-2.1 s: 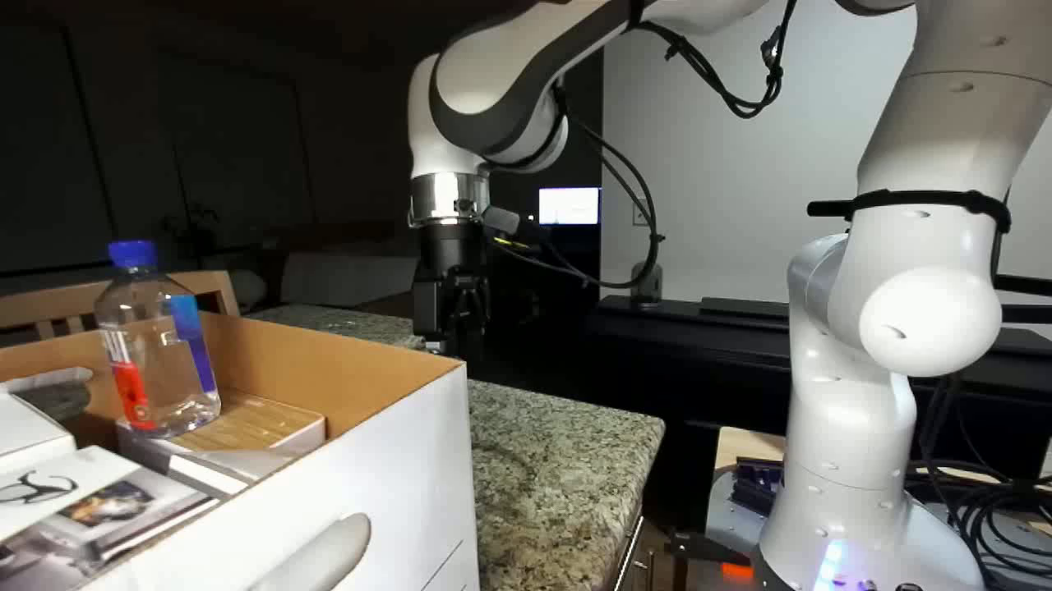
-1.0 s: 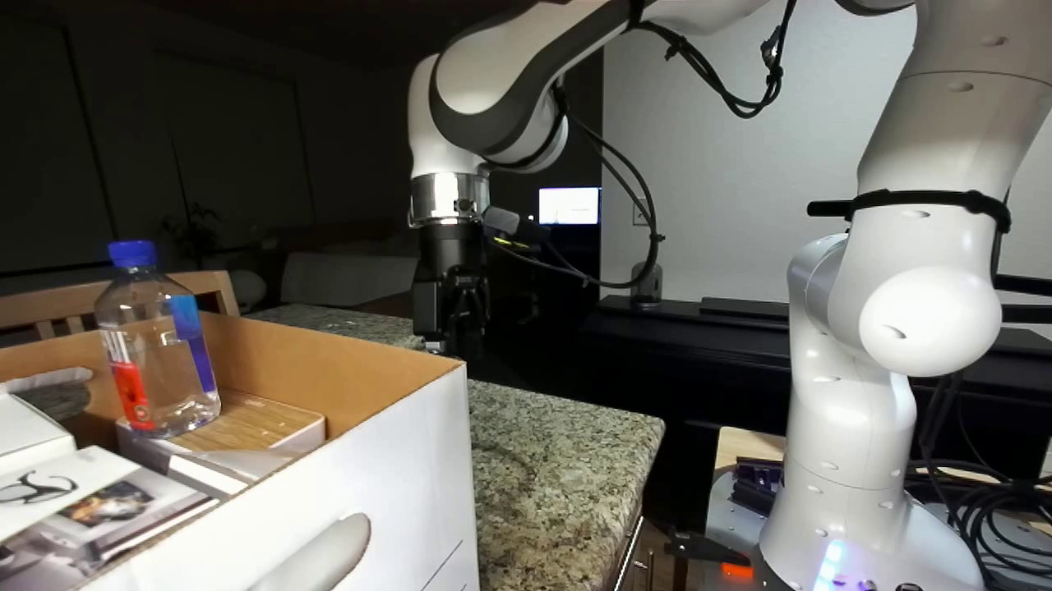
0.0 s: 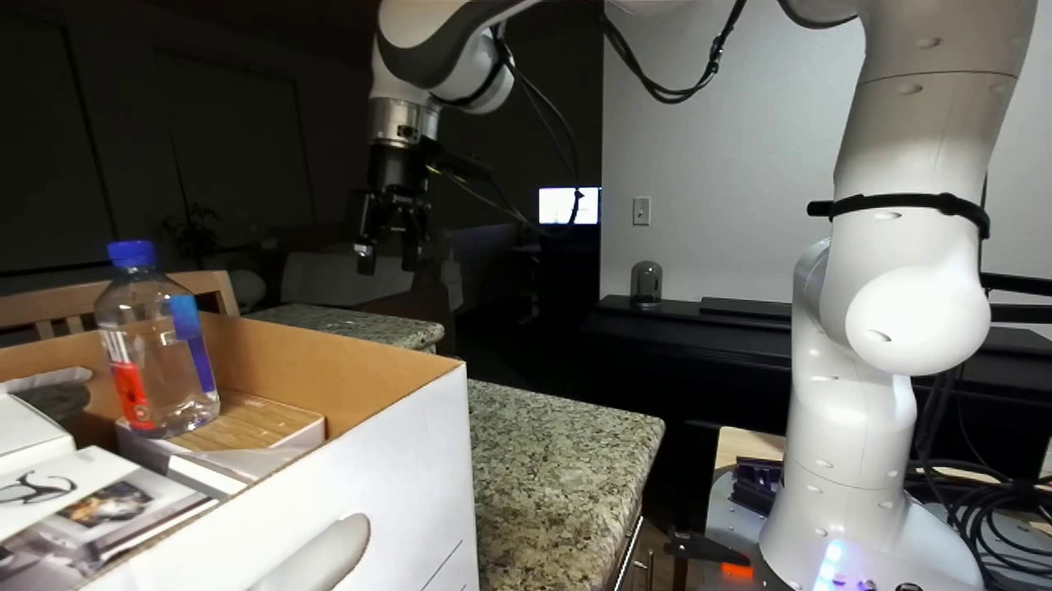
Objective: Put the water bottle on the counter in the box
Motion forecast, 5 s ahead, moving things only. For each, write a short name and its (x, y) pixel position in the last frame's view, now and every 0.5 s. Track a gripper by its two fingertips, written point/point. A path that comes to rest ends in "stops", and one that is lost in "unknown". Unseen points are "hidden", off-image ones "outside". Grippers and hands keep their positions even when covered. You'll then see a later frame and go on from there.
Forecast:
black robot gripper: (365, 274)/(411, 271) (350, 272)/(397, 269) (336, 269)/(384, 267) (319, 273)/(369, 270) (295, 299)/(350, 291) (289, 336)/(348, 321) (287, 357)/(345, 339) (282, 372)/(338, 351) (285, 382)/(328, 366) (296, 385)/(318, 376) (302, 351)/(323, 345)

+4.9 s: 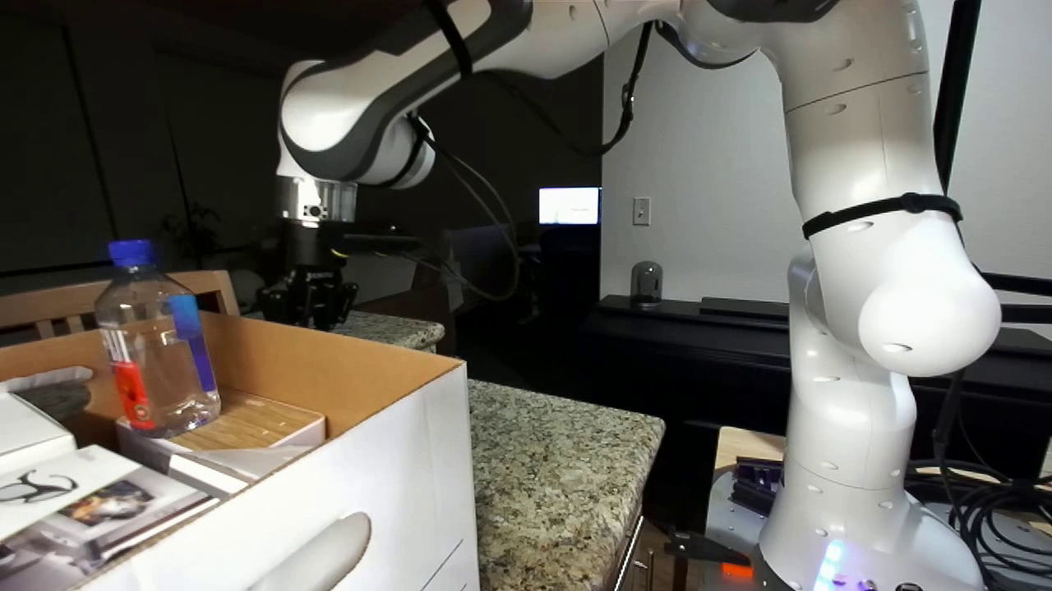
water bottle with blue label: hidden (334, 294) (325, 234) (292, 165) (242, 158) (197, 190) (223, 286) (254, 338) (242, 339) (184, 336) (164, 342)
black robot gripper: (301, 364)/(321, 358) (309, 265)/(337, 259) (303, 170)/(335, 168) (269, 88)/(304, 91) (215, 61)/(252, 66) (167, 77)/(208, 83) (188, 181)/(220, 178) (211, 241)/(237, 234) (201, 253)/(226, 245) (151, 253)/(184, 247) (133, 260)/(169, 256)

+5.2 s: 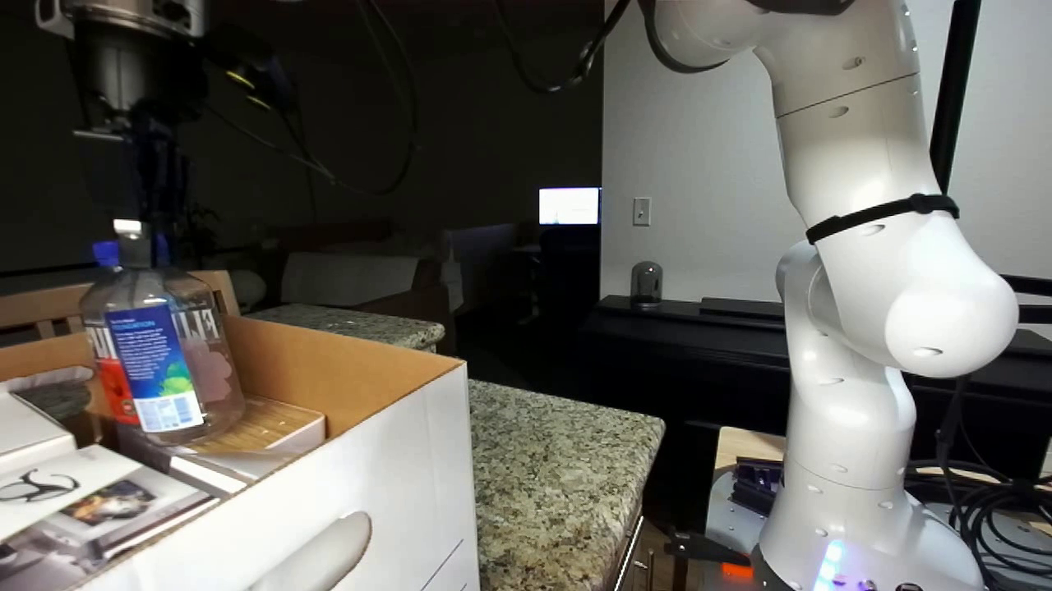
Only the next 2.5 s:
black robot gripper: (136, 266)/(173, 263) (153, 272)/(185, 267) (168, 257)/(206, 255) (185, 172)/(231, 185) (260, 123)/(303, 141) (363, 209)/(403, 212)

